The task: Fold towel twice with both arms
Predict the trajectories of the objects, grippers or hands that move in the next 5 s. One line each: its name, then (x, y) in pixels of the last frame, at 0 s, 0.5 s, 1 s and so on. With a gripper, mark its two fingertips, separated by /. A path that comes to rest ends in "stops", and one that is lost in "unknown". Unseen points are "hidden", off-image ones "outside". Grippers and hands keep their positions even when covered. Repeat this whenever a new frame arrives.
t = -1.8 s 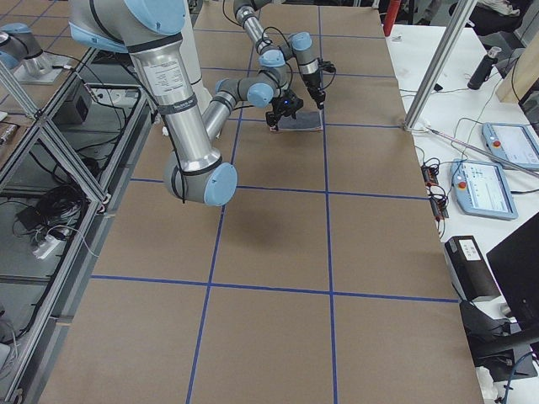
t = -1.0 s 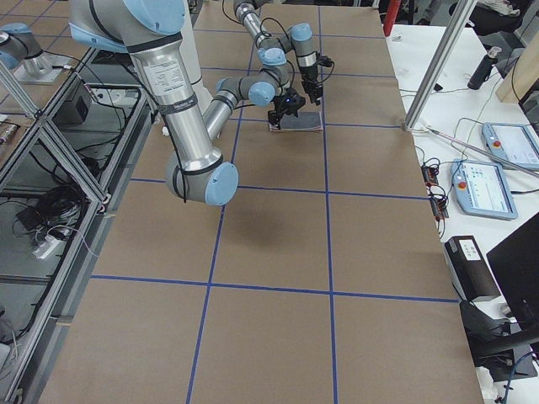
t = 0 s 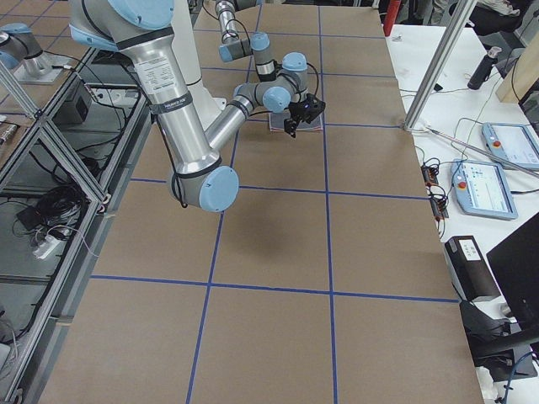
robot's left gripper: (272, 110)/(276, 111) (267, 113)/(271, 115) (267, 114)/(270, 115) (268, 114)/(268, 114) (268, 111)/(268, 111) (266, 104)/(266, 104) (270, 108)/(270, 108) (294, 107)/(294, 107) (311, 109)/(312, 109) (318, 107)/(318, 107) (317, 107)/(317, 107)

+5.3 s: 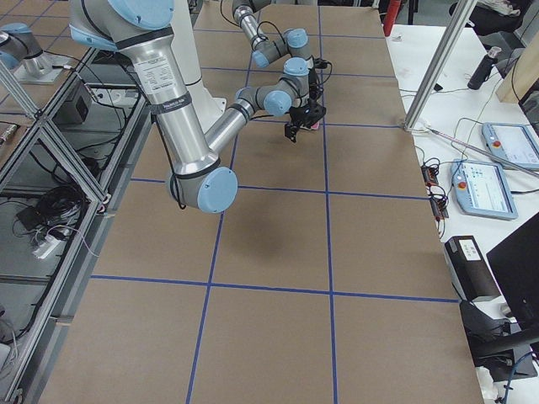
robot's left gripper: (315, 108)/(315, 108) (314, 107)/(314, 107) (319, 103)/(319, 103) (317, 104)/(321, 104) (307, 103)/(318, 105) (300, 108)/(311, 110) (297, 107)/(307, 110) (293, 98)/(303, 100) (292, 81)/(301, 83) (293, 74)/(302, 75) (295, 72)/(304, 73)
robot's right gripper: (308, 129)/(294, 141) (308, 128)/(294, 141) (307, 128)/(294, 140) (307, 128)/(293, 141) (307, 128)/(293, 140) (307, 128)/(293, 141) (307, 128)/(293, 141) (308, 126)/(294, 139) (321, 114)/(308, 128) (336, 109)/(326, 124) (333, 110)/(328, 124)

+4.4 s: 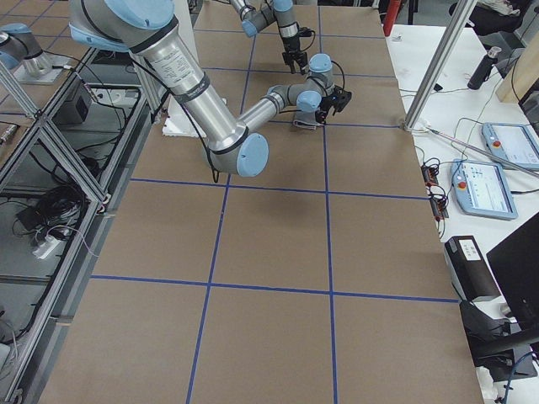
robot's right gripper: (336, 109)/(325, 124) (333, 110)/(328, 124) (333, 108)/(330, 120) (333, 112)/(332, 123) (331, 115)/(330, 124) (330, 117)/(329, 126) (329, 119)/(328, 125) stops

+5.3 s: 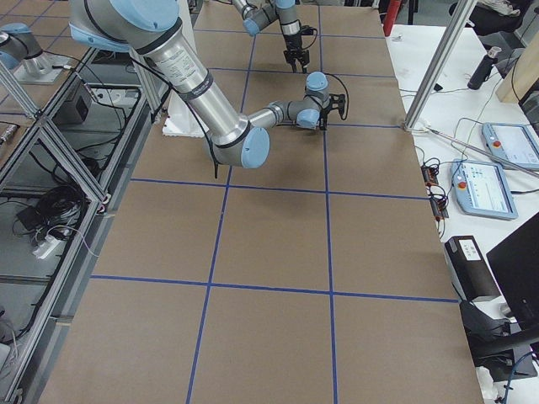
robot's right gripper: (325, 118)/(325, 129) (325, 118)/(324, 127) (324, 119)/(324, 126) (324, 123)/(324, 123) (324, 119)/(323, 120) (319, 119)/(319, 119) (316, 120)/(316, 120) (314, 118)/(314, 118) (313, 121)/(313, 121) (317, 115)/(316, 125) (313, 114)/(312, 130)

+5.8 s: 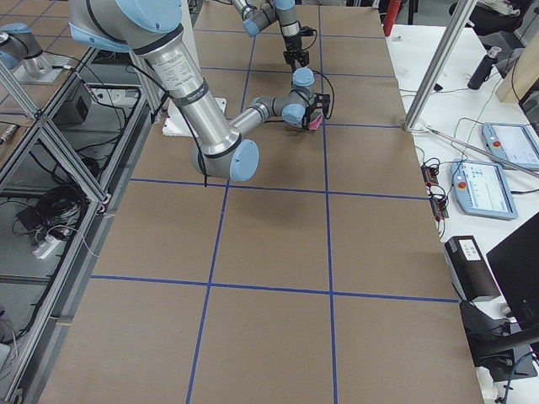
robot's left gripper: (294, 74)/(303, 75) (294, 74)/(303, 75) (294, 74)/(303, 75) (294, 75)/(303, 76) (294, 75)/(303, 76) (294, 74)/(303, 75) (298, 70)/(307, 71) (301, 51)/(307, 54) (299, 21)/(299, 27) (296, 5)/(294, 11) outside/(299, 6)
robot's right gripper: (308, 119)/(307, 129) (307, 125)/(307, 125) (310, 122)/(310, 122) (314, 121)/(314, 122) (316, 122)/(316, 124) (323, 117)/(322, 129) (330, 123)/(328, 139) (332, 146)/(331, 164) (324, 181)/(325, 200) (319, 209)/(321, 232) (310, 223)/(315, 248)

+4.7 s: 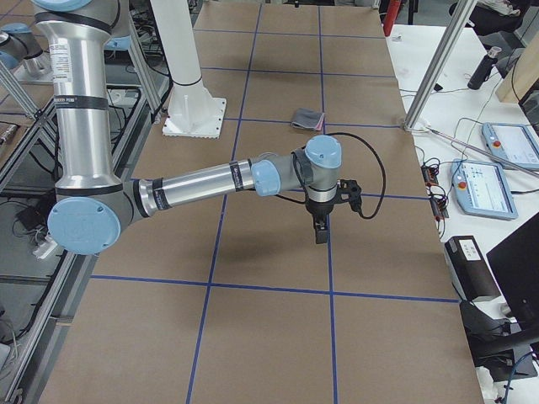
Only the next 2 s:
robot's left gripper: (297, 3)/(295, 9) outside/(298, 4) outside/(299, 4) outside/(303, 1) outside/(302, 1)
robot's right gripper: (315, 217)/(319, 242) (309, 224)/(314, 249) (306, 230)/(310, 256) stops

